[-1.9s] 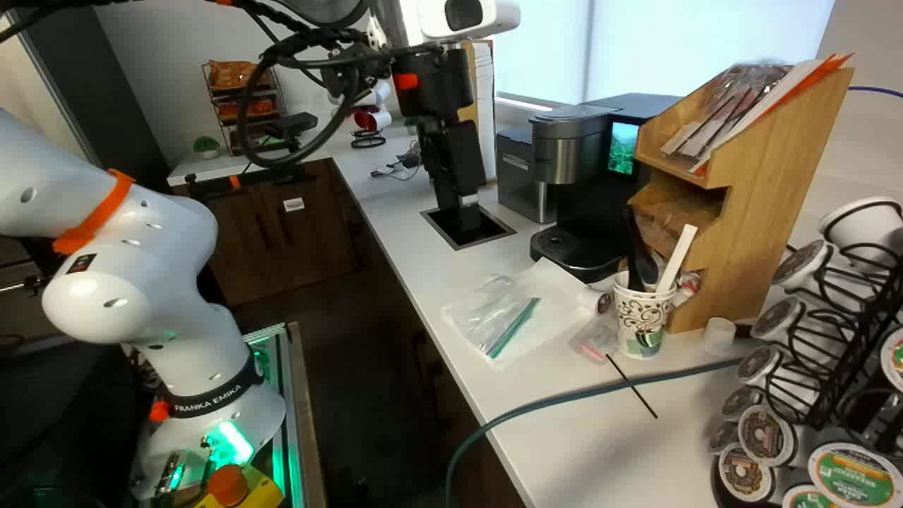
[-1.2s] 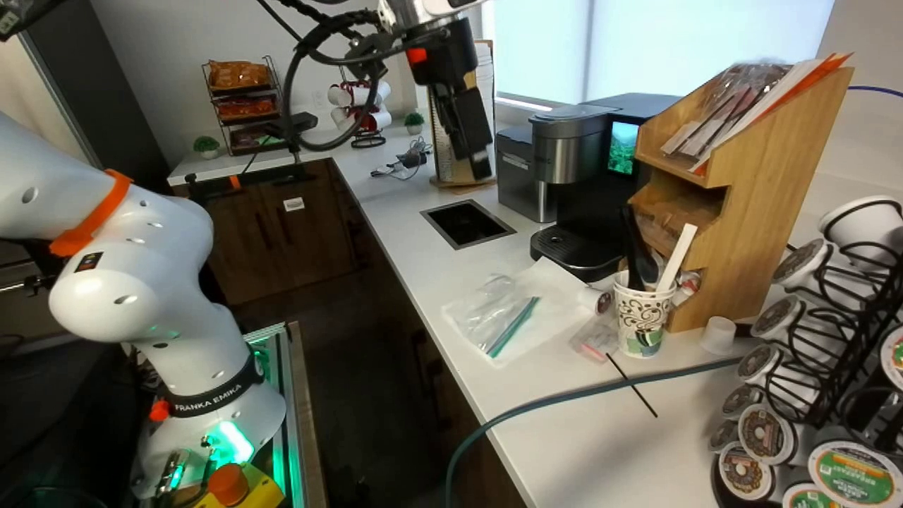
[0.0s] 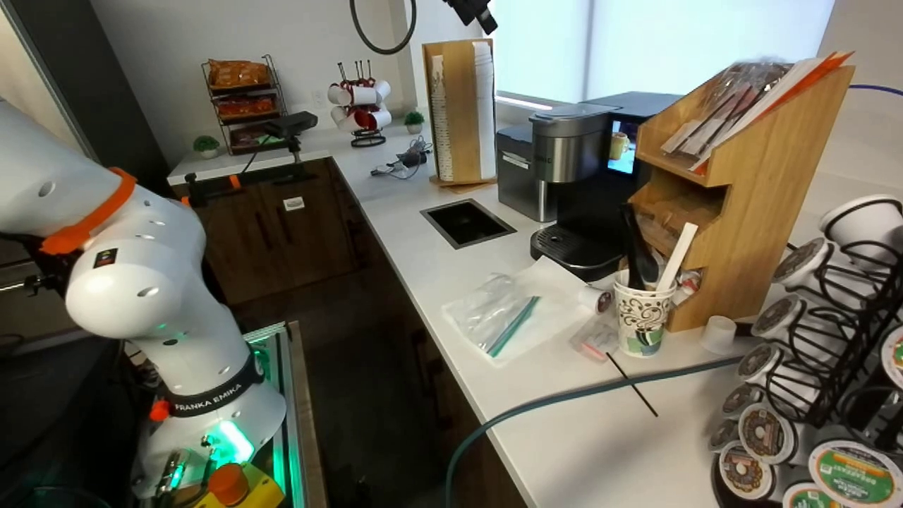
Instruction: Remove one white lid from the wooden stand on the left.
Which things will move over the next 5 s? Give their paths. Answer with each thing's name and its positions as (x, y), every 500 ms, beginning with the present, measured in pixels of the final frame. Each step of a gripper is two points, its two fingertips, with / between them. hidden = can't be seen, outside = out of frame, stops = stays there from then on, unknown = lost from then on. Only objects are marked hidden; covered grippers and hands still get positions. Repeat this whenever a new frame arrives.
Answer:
gripper: (494, 32)/(473, 25) (502, 21)/(477, 14) (503, 18)/(478, 11) (485, 30)/(459, 19) (474, 43)/(450, 24) (477, 43)/(453, 23) (481, 51)/(463, 26) (484, 58)/(468, 31) (473, 71)/(460, 43) (460, 81)/(447, 53) (466, 60)/(449, 34)

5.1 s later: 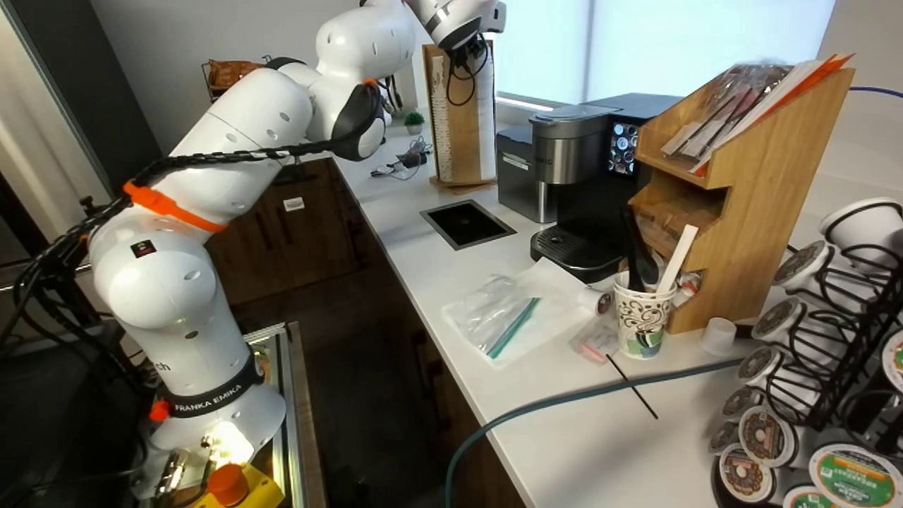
gripper: (470, 53)/(452, 27) (485, 42)/(463, 20) (485, 54)/(462, 35) (474, 62)/(452, 42) (463, 73)/(441, 53) (457, 64)/(434, 45) (469, 40)/(444, 24) (471, 27)/(445, 13) (481, 31)/(455, 17) (483, 50)/(458, 36) (475, 58)/(450, 43)

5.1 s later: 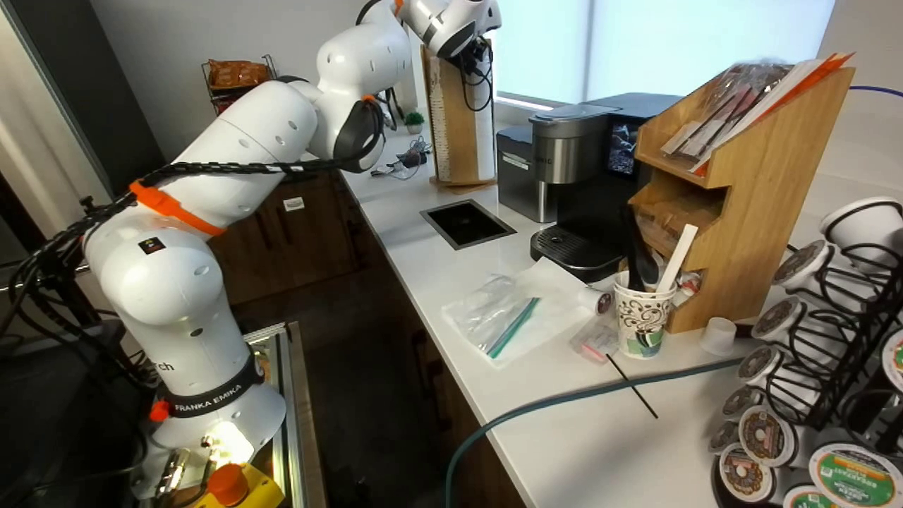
gripper: (474, 59)/(449, 43) (470, 60)/(446, 43) (467, 62)/(444, 44) (461, 62)/(438, 44) (457, 40)/(430, 26) (467, 49)/(442, 36) (466, 45)/(442, 32) (465, 28)/(441, 14) (473, 37)/(455, 18) (476, 46)/(466, 21) (477, 50)/(468, 25)

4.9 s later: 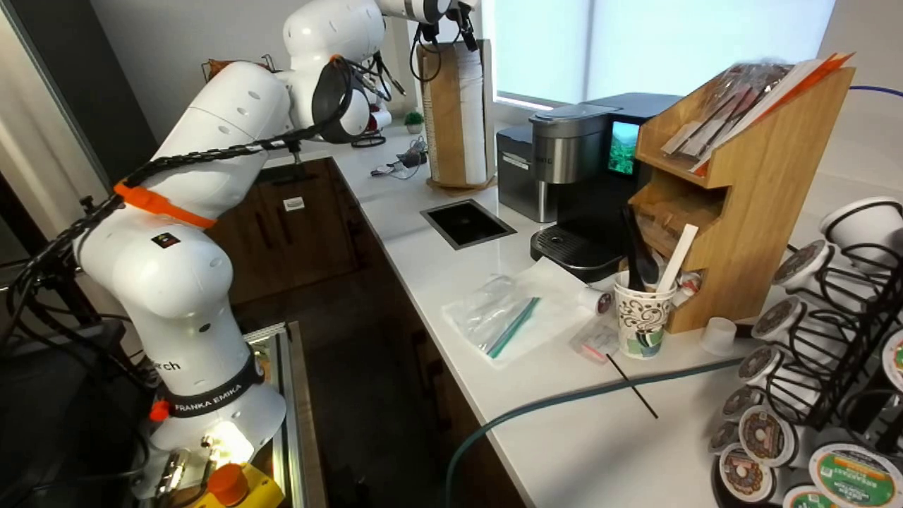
gripper: (476, 49)/(468, 24) (477, 50)/(468, 24) (474, 49)/(465, 22) (474, 48)/(465, 21) (473, 46)/(466, 22) (472, 38)/(470, 30) (468, 31)/(467, 28) (467, 22)/(466, 21) (477, 44)/(473, 30) (469, 48)/(462, 27) (469, 47)/(461, 24)

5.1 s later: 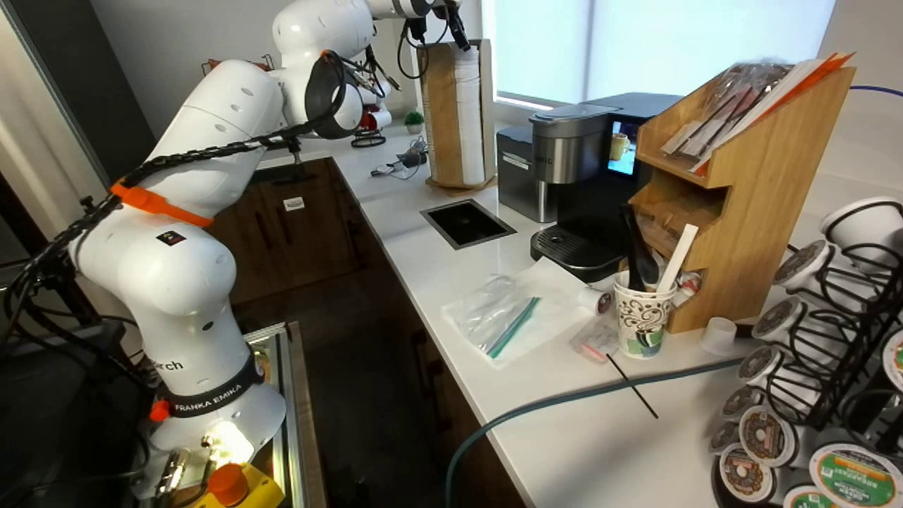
gripper: (469, 48)/(462, 26) (470, 49)/(464, 28) (471, 44)/(467, 31) (472, 38)/(470, 34) (470, 32)/(470, 32) (464, 13)/(464, 12) (474, 18)/(474, 16) (483, 37)/(476, 26) (475, 39)/(465, 22) (465, 25)/(453, 5) (474, 35)/(464, 17)

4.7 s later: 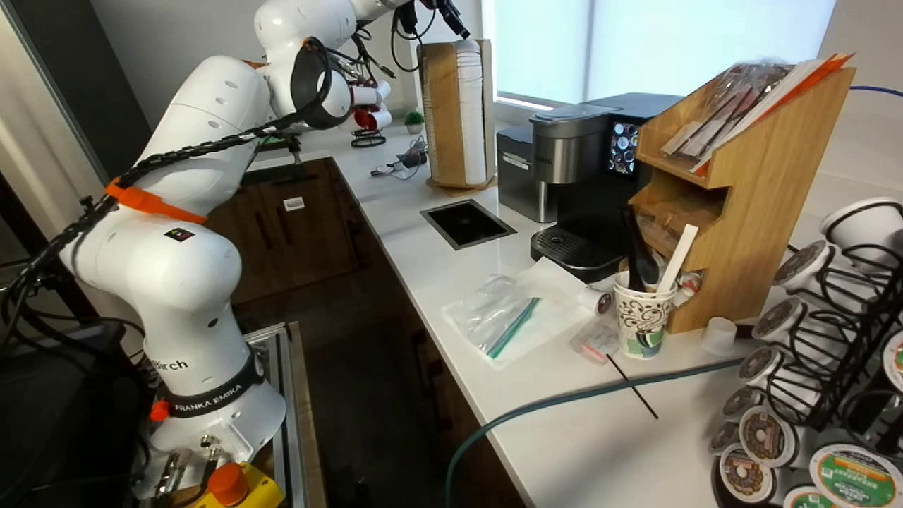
gripper: (469, 34)/(459, 16) (474, 34)/(464, 16) (475, 39)/(464, 21) (472, 45)/(459, 27) (473, 45)/(461, 27) (474, 43)/(462, 23) (473, 45)/(464, 28) (473, 41)/(468, 32) (473, 36)/(473, 35) (471, 26)/(471, 26) (470, 19)/(470, 18)

